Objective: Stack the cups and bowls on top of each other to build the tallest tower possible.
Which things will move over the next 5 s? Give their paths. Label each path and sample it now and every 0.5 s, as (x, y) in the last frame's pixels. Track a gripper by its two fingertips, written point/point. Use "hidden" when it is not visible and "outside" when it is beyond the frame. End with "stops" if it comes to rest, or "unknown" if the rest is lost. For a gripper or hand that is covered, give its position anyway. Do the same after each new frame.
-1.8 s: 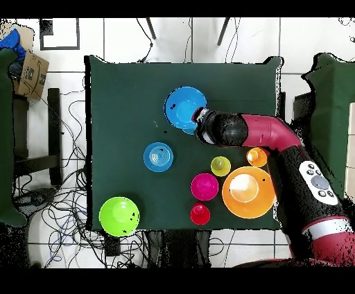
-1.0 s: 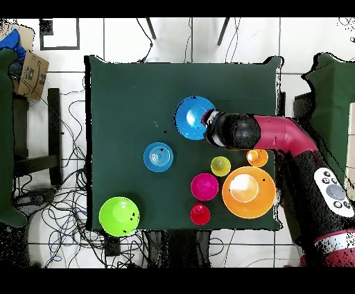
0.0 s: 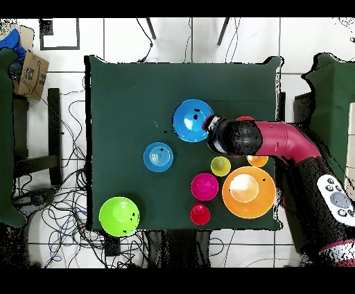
gripper: (212, 122)/(221, 129) (208, 126)/(217, 132) (195, 131)/(205, 136) (189, 137)/(200, 142) (201, 146)/(211, 151) (210, 153)/(219, 159) (212, 159)/(222, 165) (218, 163)/(227, 169) (225, 168)/(234, 174) (229, 171)/(239, 177) (220, 176)/(230, 180)

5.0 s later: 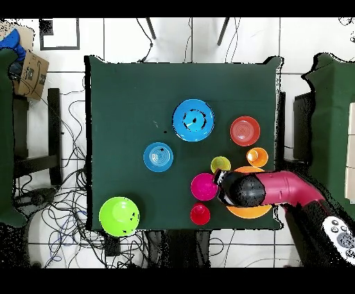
gripper: (220, 176)/(229, 180) (207, 178)/(217, 182) (197, 177)/(206, 180) (195, 178)/(204, 181) (200, 176)/(209, 179) (212, 175)/(222, 179) (222, 176)/(232, 180) (224, 176)/(234, 180) (222, 181)/(232, 184) (221, 188)/(231, 191) (223, 193)/(232, 196)

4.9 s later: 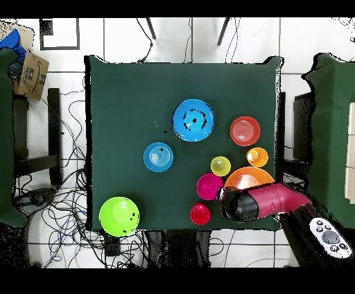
large orange bowl: (250, 193) (246, 200) (246, 203) (251, 200) (255, 199) (254, 199) (249, 196) (246, 192) (243, 190) (245, 189) (246, 186)
small magenta bowl: (210, 186) (213, 189) (215, 190) (217, 188) (219, 187) (219, 187) (219, 187) (219, 187) (218, 188) (215, 189) (215, 189)
gripper: (223, 192)/(232, 195) (220, 197)/(230, 199) (219, 198)/(227, 200) (226, 197)/(229, 198) (229, 193)/(230, 194) (230, 190)/(230, 190) (226, 184)/(226, 184) (221, 181)/(221, 181) (221, 181)/(221, 181) (223, 178)/(223, 178) (223, 173)/(223, 173)

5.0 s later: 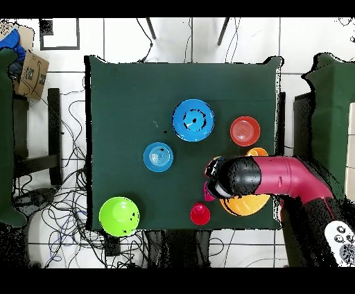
large orange bowl: (246, 186) (241, 173) (233, 161) (222, 151) (207, 146) (198, 148) (201, 147) (208, 150) (212, 147) (208, 142) (205, 138)
gripper: (223, 173)/(223, 173) (219, 160)/(219, 160) (210, 148)/(210, 148) (199, 138)/(199, 138) (185, 133)/(185, 133) (179, 133)/(179, 133) (183, 134)/(183, 134) (188, 139)/(188, 139) (192, 136)/(192, 136) (187, 132)/(187, 132) (184, 125)/(184, 125)

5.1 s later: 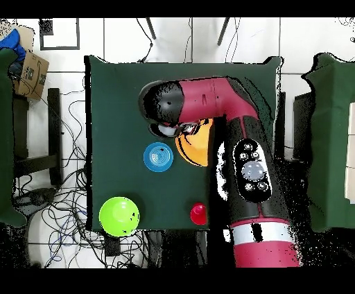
large orange bowl: (205, 138) (207, 135) (203, 131) (201, 129) (200, 128) (198, 126) (196, 122) (196, 120) stops
gripper: (184, 125)/(184, 125) (187, 123)/(187, 123) (184, 120)/(184, 120) (181, 118)/(181, 118) (182, 118)/(182, 118) (179, 118)/(179, 118) (176, 110)/(176, 110) (172, 106)/(183, 111) (173, 105)/(183, 111) (169, 104)/(179, 110) (161, 107)/(171, 114)

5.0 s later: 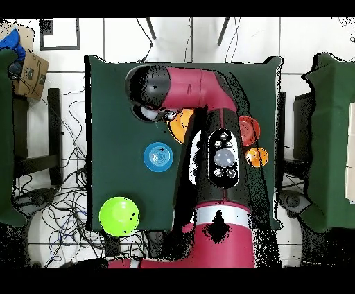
gripper: (161, 107)/(172, 114) (156, 109)/(166, 116) (149, 117)/(159, 124) (146, 124)/(157, 130) (152, 125)/(161, 131) (154, 126)/(164, 132) (156, 125)/(166, 132) (165, 128)/(175, 136) (178, 137)/(187, 145) (179, 147)/(187, 156) (173, 157)/(182, 166)

